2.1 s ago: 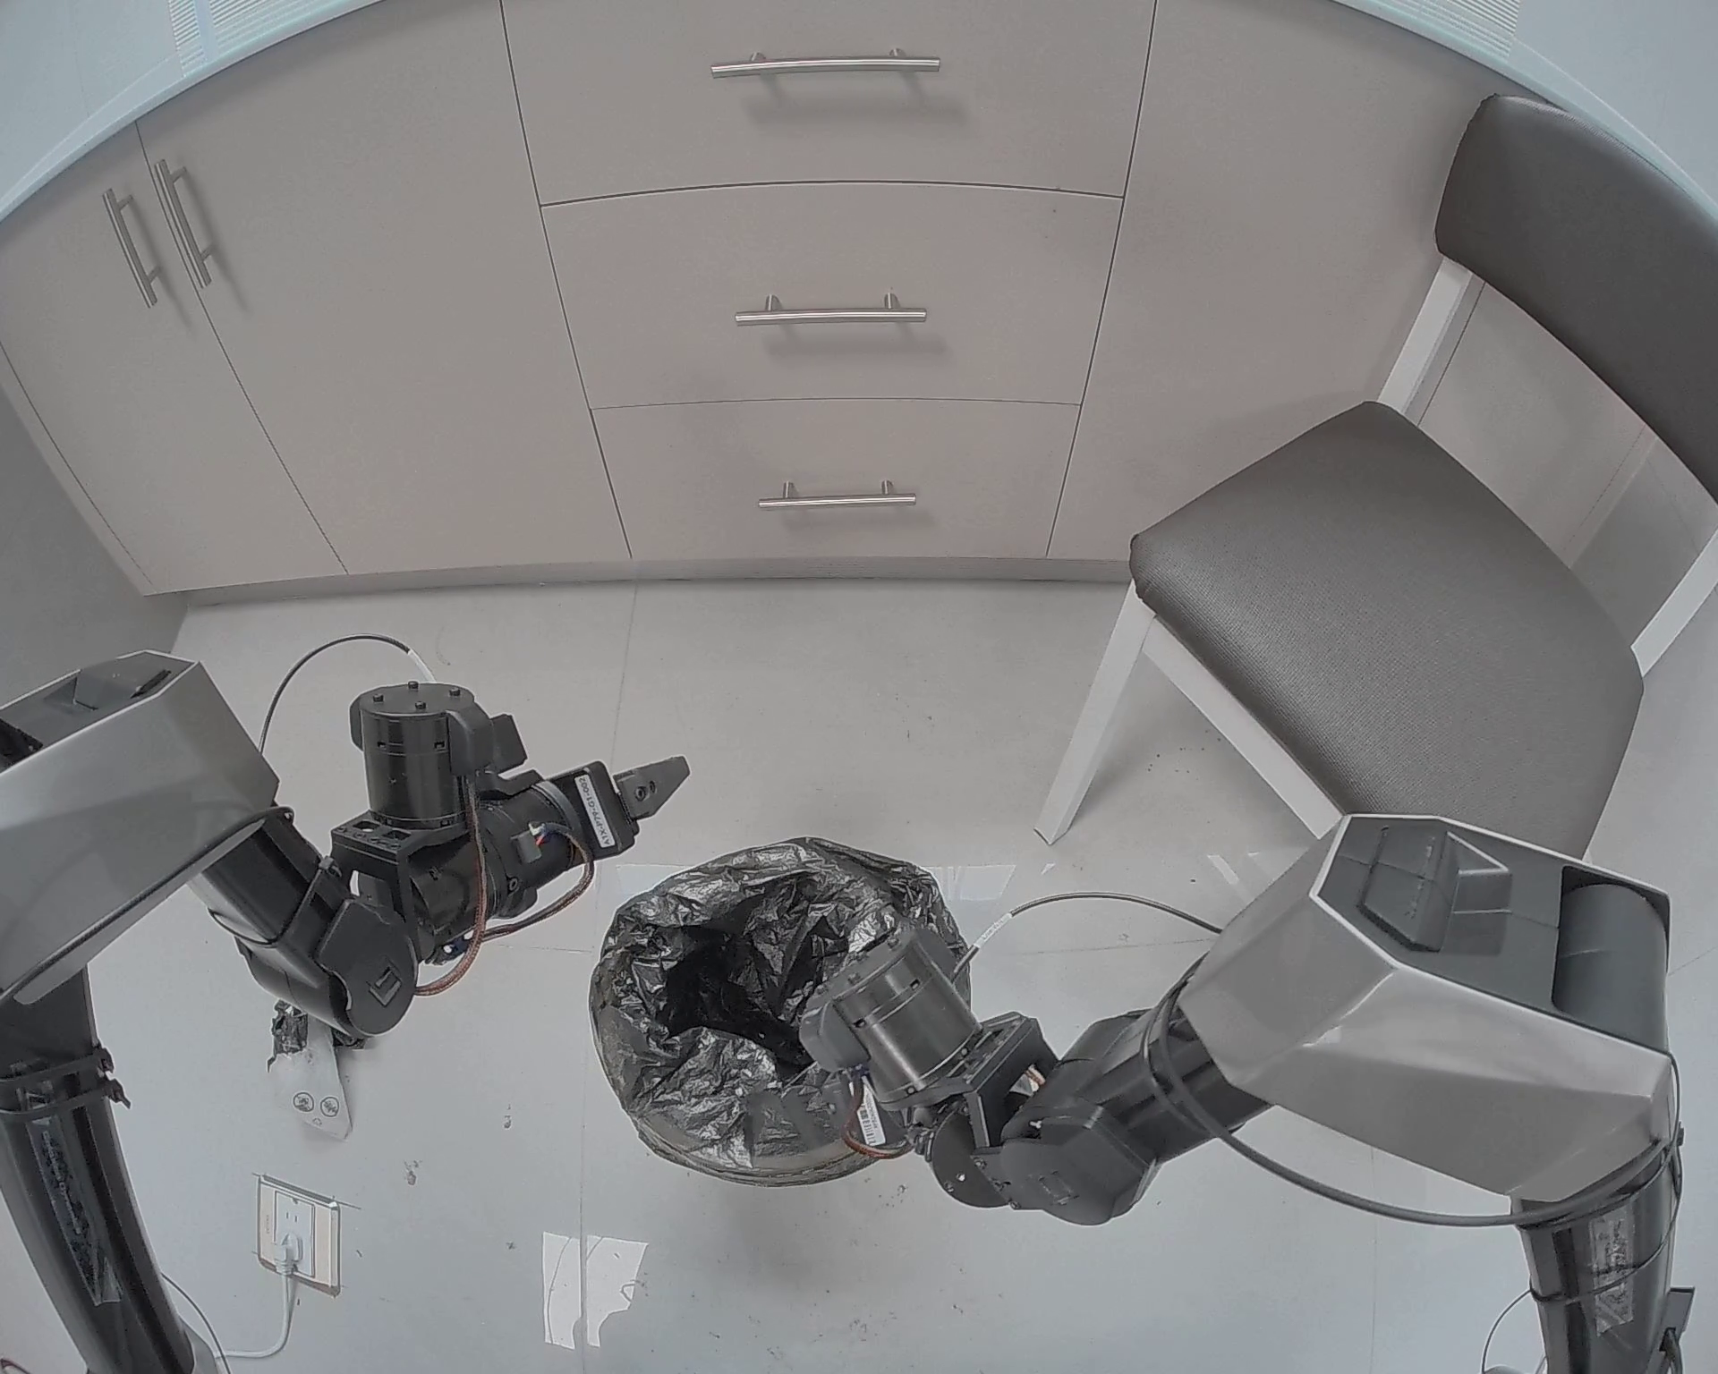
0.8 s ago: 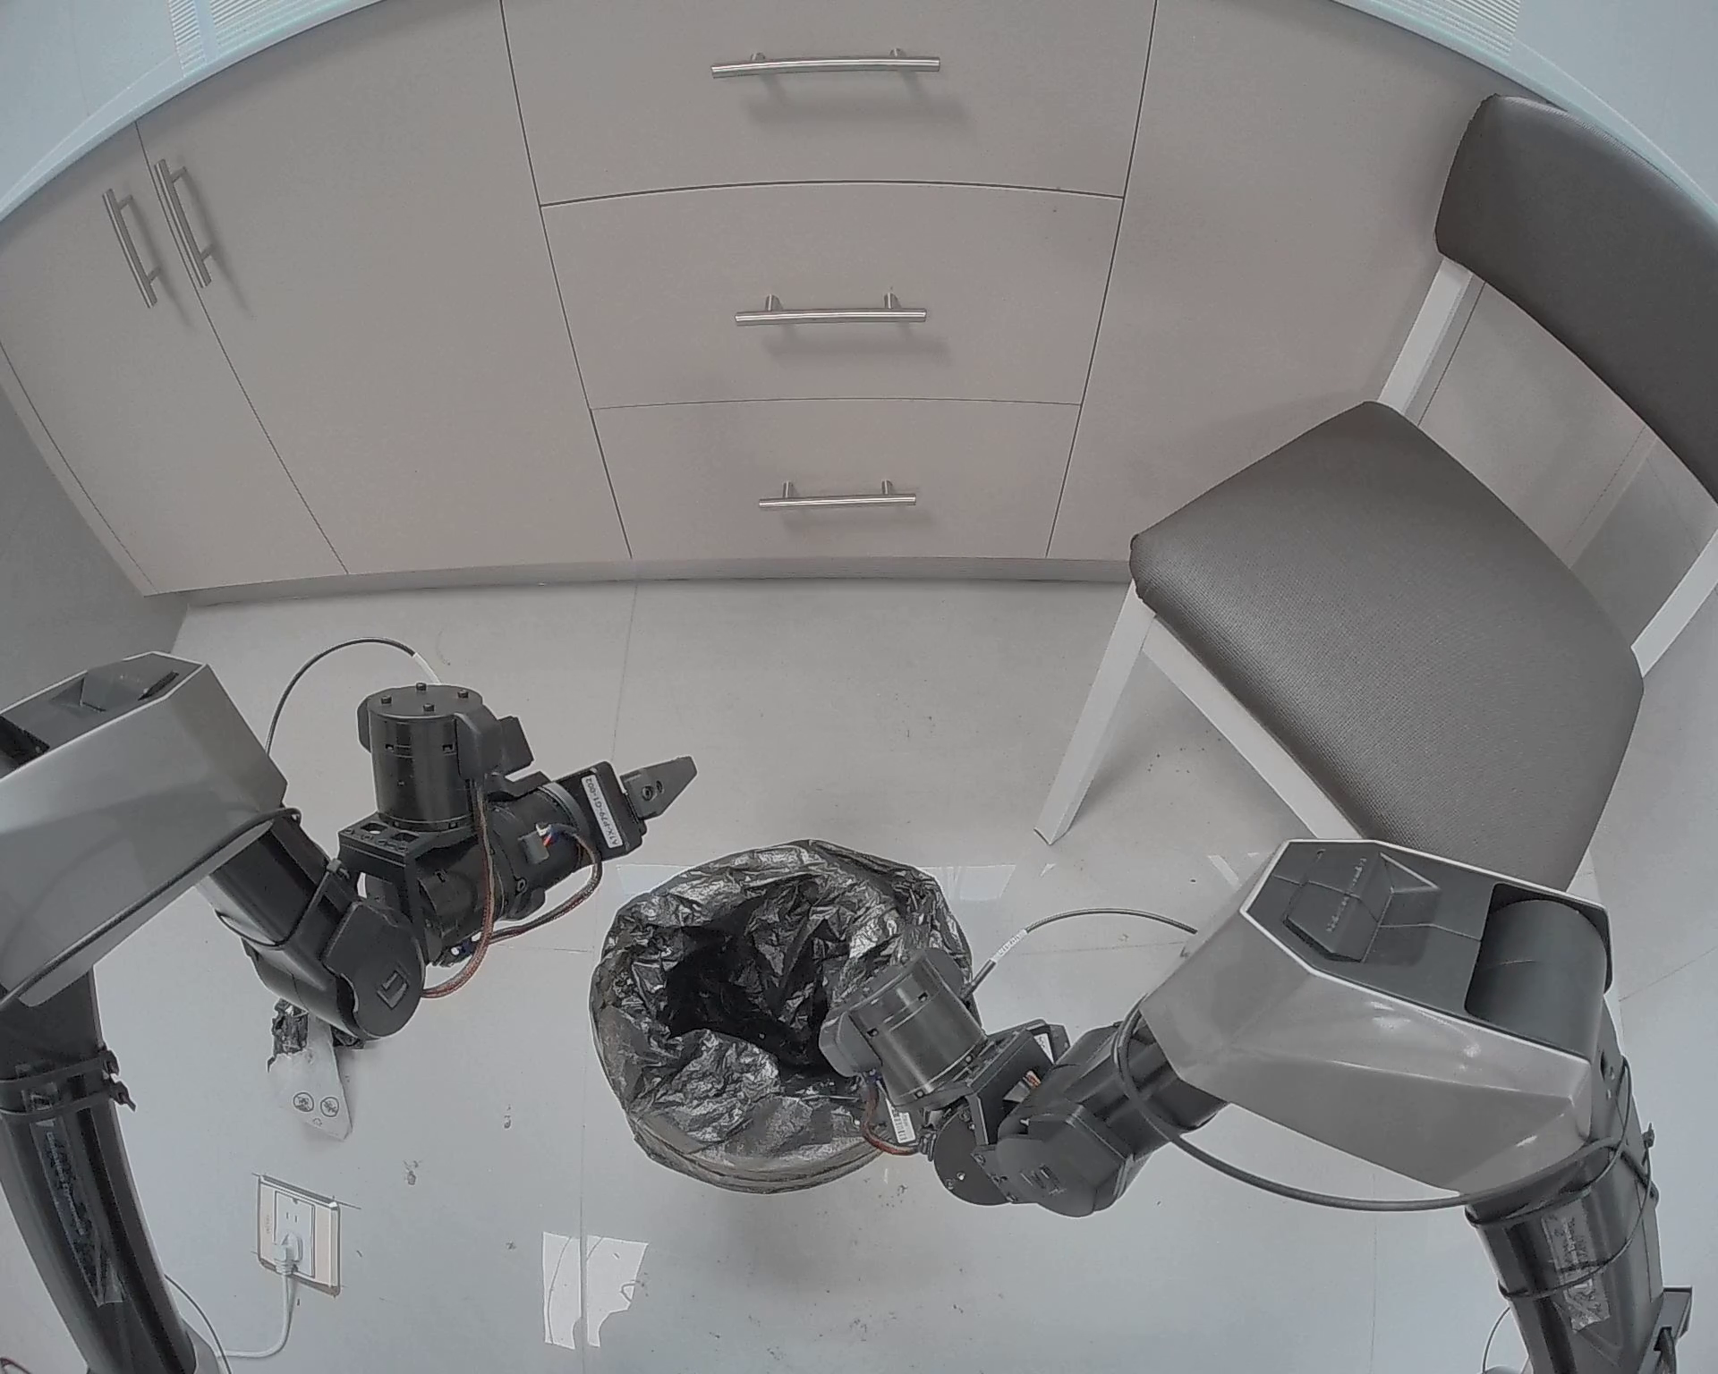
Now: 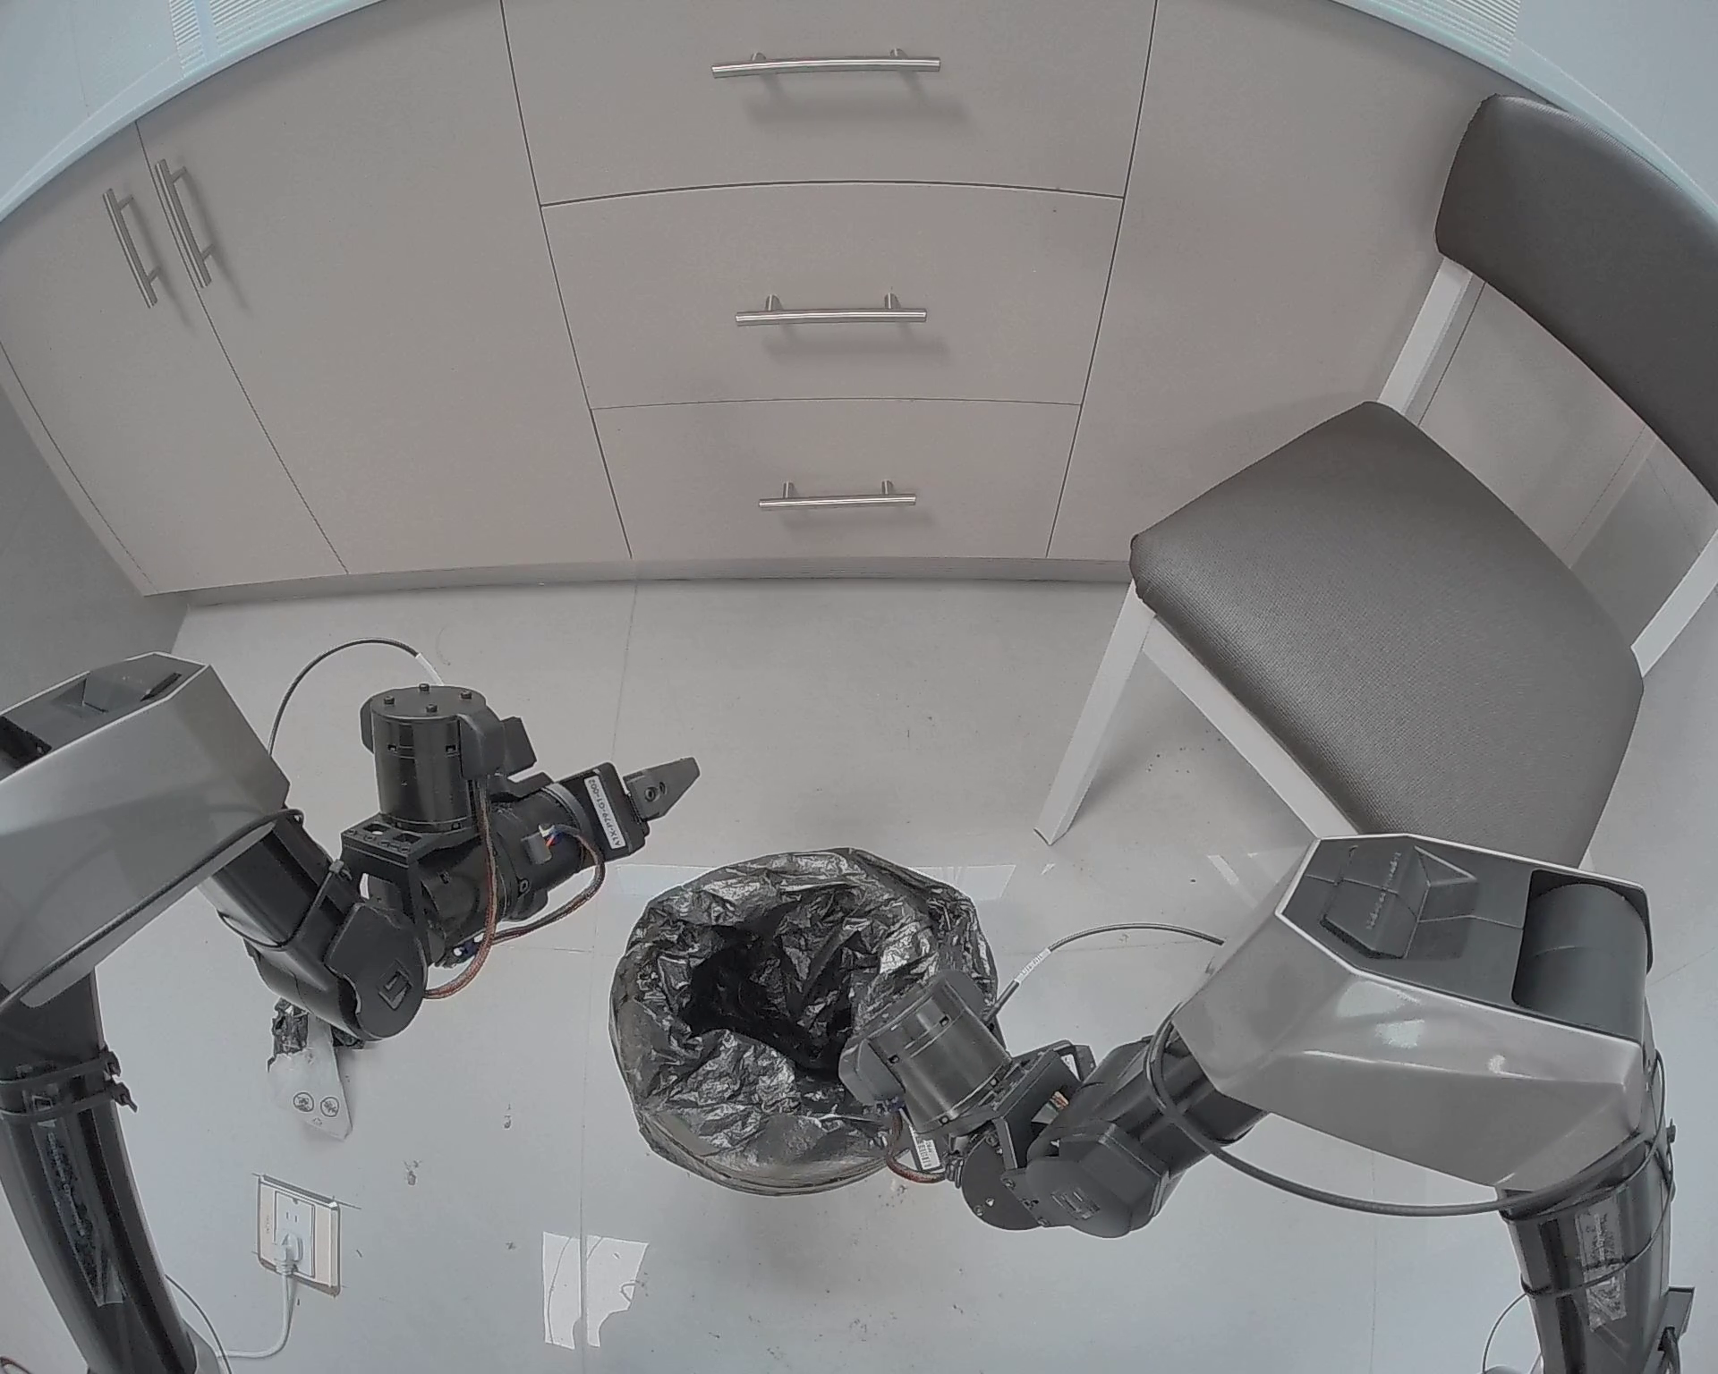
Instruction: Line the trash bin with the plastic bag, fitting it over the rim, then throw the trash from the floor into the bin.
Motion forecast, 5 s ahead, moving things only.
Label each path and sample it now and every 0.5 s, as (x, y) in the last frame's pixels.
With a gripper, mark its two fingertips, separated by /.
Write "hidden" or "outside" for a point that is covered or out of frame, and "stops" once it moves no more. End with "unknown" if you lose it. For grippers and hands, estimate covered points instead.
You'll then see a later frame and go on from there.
robot's left gripper: (586, 803)/(691, 768) (587, 805)/(693, 770) (588, 806)/(694, 770) (589, 808)/(695, 773) (591, 811)/(697, 777) (594, 824)/(700, 792) (601, 854)/(710, 843) (606, 889)/(714, 894) (603, 912)/(710, 922) stops
robot's right gripper: (913, 1086)/(1048, 1043) (912, 1083)/(1049, 1040) (924, 1118)/(1061, 1072) (936, 1142)/(1068, 1095) (952, 1160)/(1083, 1111) (924, 1117)/(1066, 1063) (880, 1019)/(1020, 975) (904, 996)/(1036, 959) (921, 987)/(1050, 955) (924, 1003)/(1048, 971) (918, 1011)/(1042, 977)

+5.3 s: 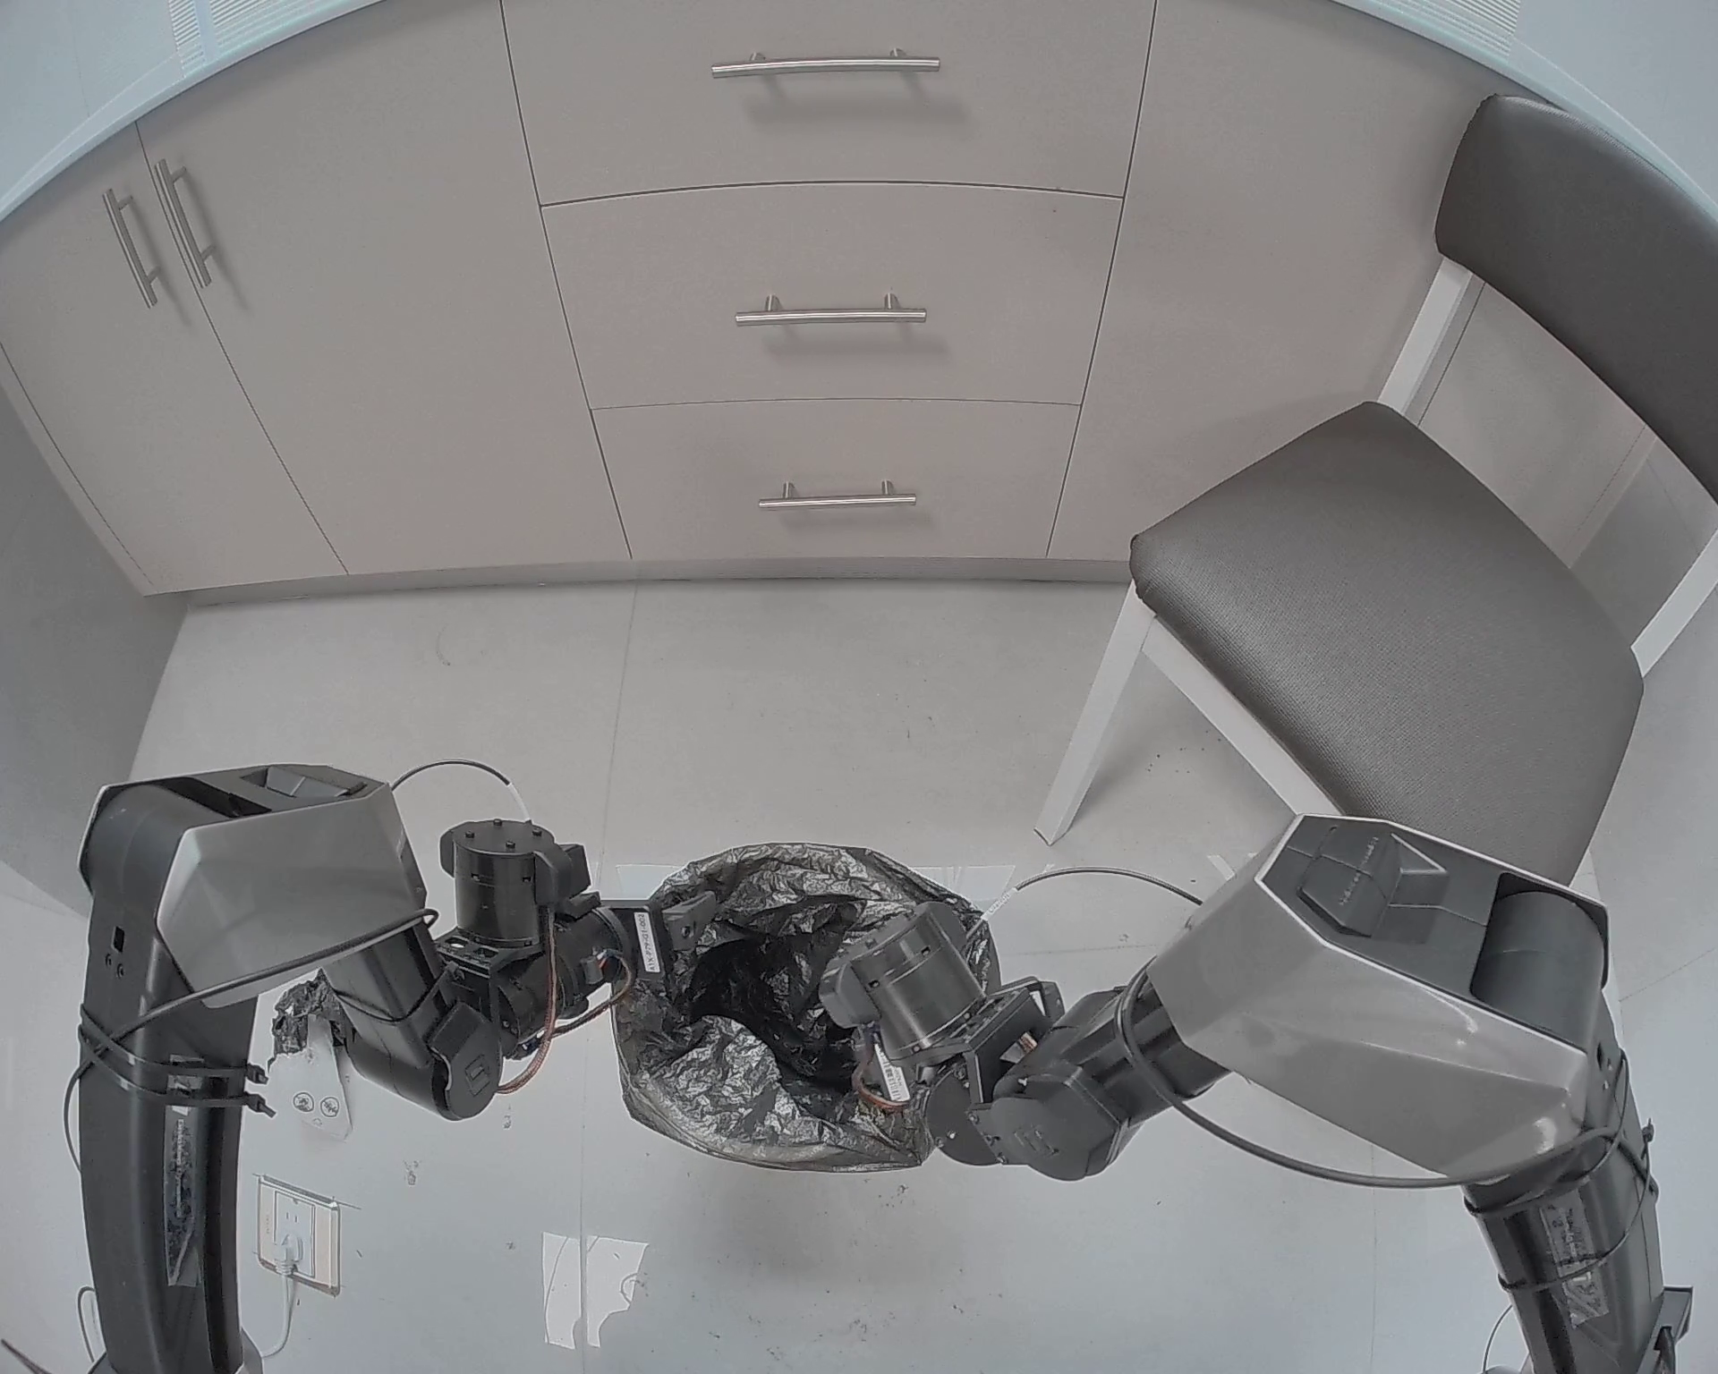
robot's left gripper: (601, 900)/(710, 900) (596, 872)/(706, 869) (595, 867)/(706, 864) (596, 869)/(707, 867) (597, 870)/(707, 867) (596, 871)/(706, 868) (457, 800)/(569, 790) (231, 757)/(333, 733) (167, 766)/(254, 743) (161, 807)/(240, 782) (164, 779)/(239, 753)
robot's right gripper: (884, 1019)/(1016, 979) (898, 933)/(1038, 902) (948, 895)/(1079, 876) (969, 913)/(1094, 895) (978, 940)/(1100, 920) (985, 895)/(1115, 877) (882, 865)/(1043, 840) (815, 802)/(987, 796) (834, 866)/(993, 854) (836, 899)/(990, 885) (836, 919)/(987, 903)

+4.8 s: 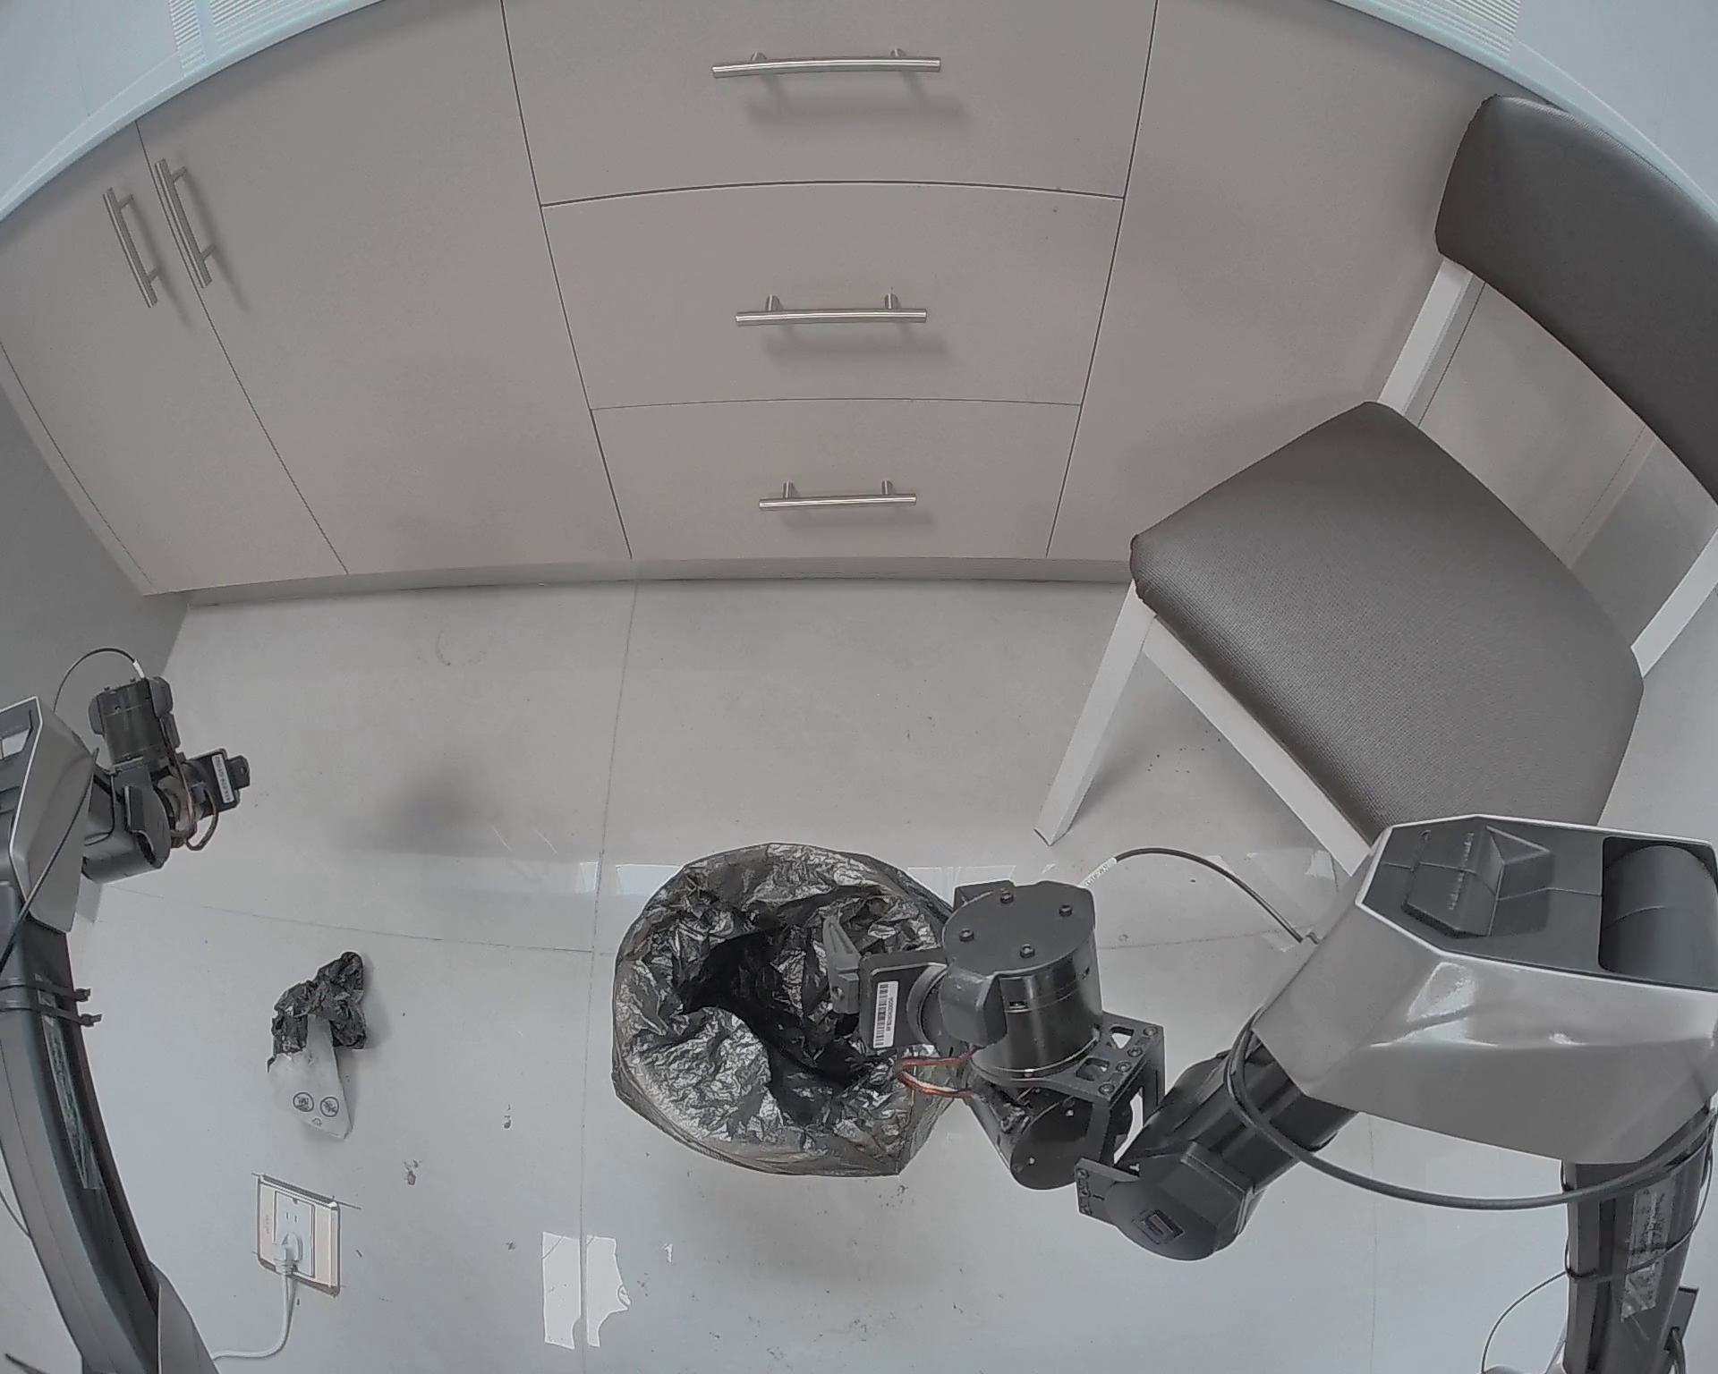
crumpled black and white plastic trash: (319, 1041) (319, 1041) (334, 1071) (349, 1100) (365, 1090) (381, 1070) (405, 1041) (455, 970) (459, 882) (504, 842) (603, 846)
robot's left gripper: (164, 792)/(240, 767) (203, 859)/(277, 836) (290, 1099)/(365, 1081) (311, 1134)/(385, 1114) (343, 1127)/(350, 1125) (359, 1122)/(365, 1120) (393, 1039)/(398, 1035) (458, 985)/(464, 980) (447, 882)/(454, 876) (475, 848)/(483, 842) (583, 842)/(592, 836)
robot's right gripper: (836, 913)/(988, 897) (838, 930)/(987, 913) (840, 938)/(986, 921) (841, 947)/(985, 929) (836, 941)/(980, 925) (832, 946)/(977, 929) (832, 950)/(977, 932) (832, 953)/(977, 935) (818, 947)/(967, 924) (792, 970)/(941, 911) (838, 907)/(990, 841)

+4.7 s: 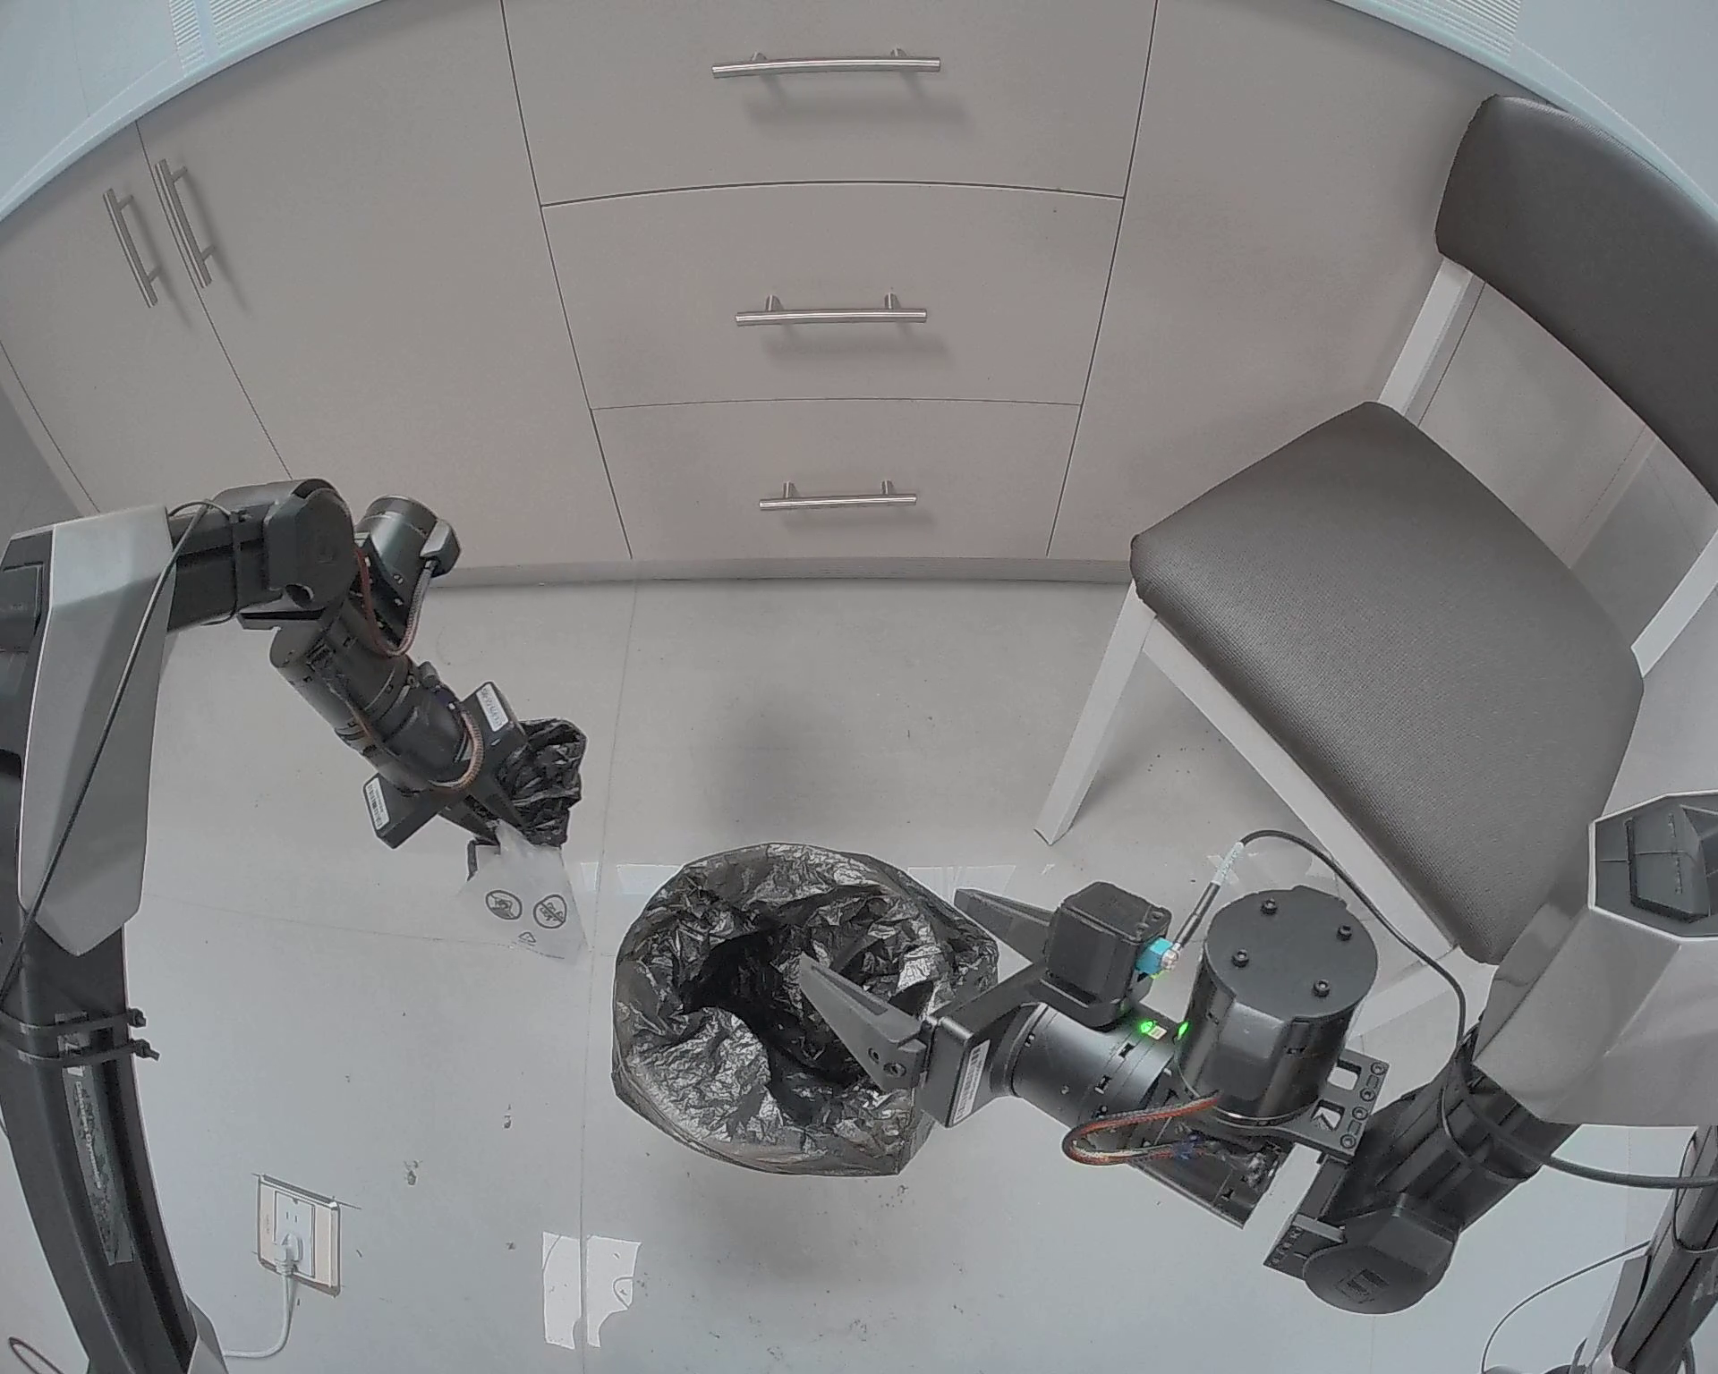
crumpled black and white plastic trash: (529, 832) (652, 856) (744, 902) (764, 933) (775, 984) (781, 1017) stops
robot's left gripper: (514, 839)/(523, 832) (631, 854)/(642, 847) (726, 890)/(738, 886) (756, 924)/(768, 920) (721, 954)/(829, 921) (725, 949)/(862, 905) (731, 952)/(868, 909) (735, 955)/(880, 914) (638, 1054)/(845, 1052) (422, 1071)/(679, 1100) outside/(47, 850)
robot's right gripper: (807, 954)/(957, 886) (852, 879)/(1005, 818) (869, 873)/(1023, 805) (869, 876)/(1022, 808) (867, 879)/(1020, 811) (866, 880)/(1019, 812) (864, 885)/(1017, 816) (871, 877)/(1028, 809) (1006, 776)/(1175, 726) (1294, 675)/(1454, 625) (1494, 648)/(1640, 595)

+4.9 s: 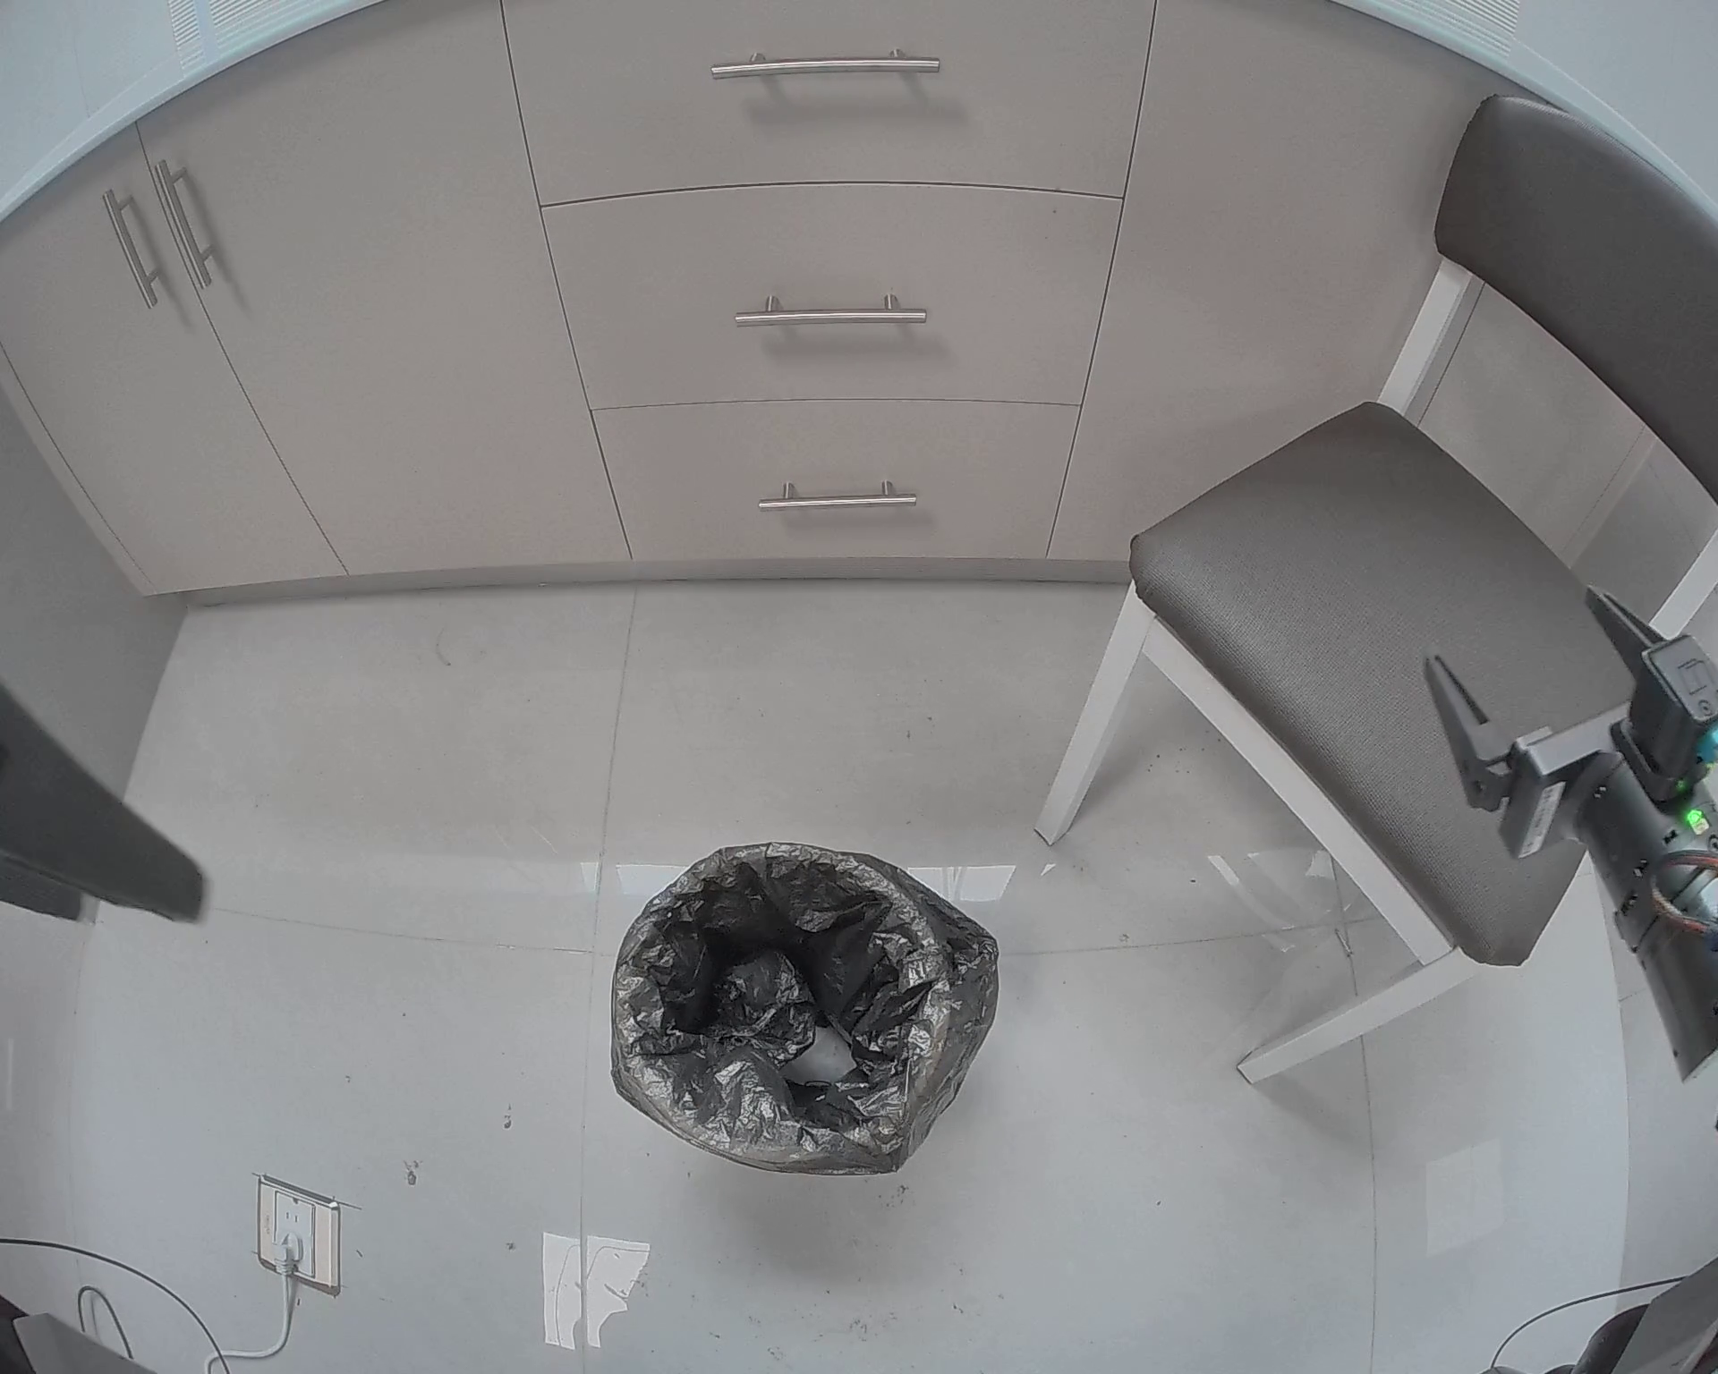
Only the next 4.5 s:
robot's left gripper: (72, 908)/(185, 899) outside outside outside outside (58, 1136)/(168, 1190) (52, 1140)/(158, 1181) (83, 1154)/(209, 1224) stops
robot's right gripper: (1449, 635)/(1602, 586) outside outside outside outside outside outside (1635, 1137)/outside (1613, 1158)/(1706, 1095) (1610, 1161)/(1702, 1099)

